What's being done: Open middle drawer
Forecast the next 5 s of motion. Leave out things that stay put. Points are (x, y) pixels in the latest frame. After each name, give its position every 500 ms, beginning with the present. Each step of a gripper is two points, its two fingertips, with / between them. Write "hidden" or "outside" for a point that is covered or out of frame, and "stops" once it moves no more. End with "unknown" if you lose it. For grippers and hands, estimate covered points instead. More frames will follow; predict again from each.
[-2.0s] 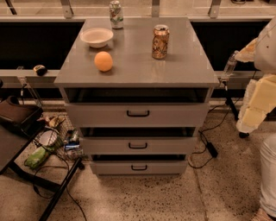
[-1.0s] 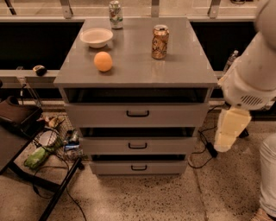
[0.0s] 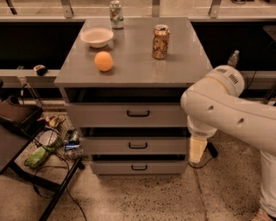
grey drawer with black handle: (138, 142) (138, 142) (138, 142) (138, 142) (138, 142) (138, 142) (138, 142) (138, 143) (138, 145) (138, 148) (138, 148)
robot gripper: (194, 161)/(193, 148) (197, 164)/(196, 152) (189, 170)/(187, 156) (179, 174)/(178, 160) (174, 175)/(172, 161) (170, 170)/(169, 156) (166, 165)/(166, 151) (167, 159)/(166, 155) (168, 158)/(168, 154) (169, 157)/(169, 153) (170, 157)/(169, 153)

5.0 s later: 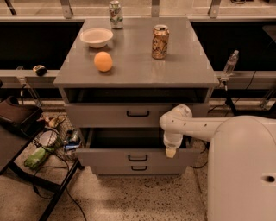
grey drawer with black handle: (138, 148) (138, 148) (138, 147) (138, 147) (138, 147) (139, 152) (138, 156) stops
robot gripper: (170, 157)/(169, 153) (169, 159)/(169, 152) (167, 167)/(167, 151) (168, 172)/(168, 155) (171, 180)/(170, 161) (173, 176)/(172, 165) (175, 172)/(174, 167) (174, 172)/(173, 167) (173, 171)/(173, 166) (171, 180)/(171, 164) (171, 185)/(171, 165)

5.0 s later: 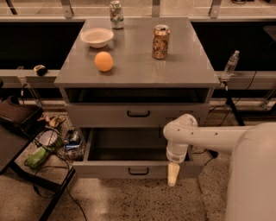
grey drawer with black handle: (138, 155) (138, 155) (138, 158) (138, 164) (138, 167) (138, 167) (138, 167) (138, 167) (138, 167) (138, 168) (138, 171)
robot gripper: (171, 185)/(171, 165) (174, 197)/(173, 176) (176, 195)/(175, 180) (178, 190)/(177, 184) (179, 192)/(178, 187) (179, 192)/(178, 187) (179, 192)/(178, 187) (178, 195)/(177, 187) (177, 203)/(176, 186) (178, 211)/(177, 190) (183, 219)/(182, 206)

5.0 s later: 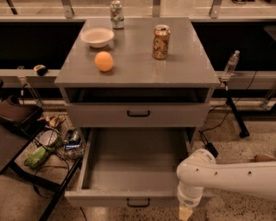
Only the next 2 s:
grey drawer with black handle: (138, 171) (138, 177) (138, 180) stops
robot gripper: (183, 219)/(182, 206) (186, 218)/(185, 210) (188, 218)/(187, 210) (191, 219)/(189, 207) (194, 219)/(191, 205)

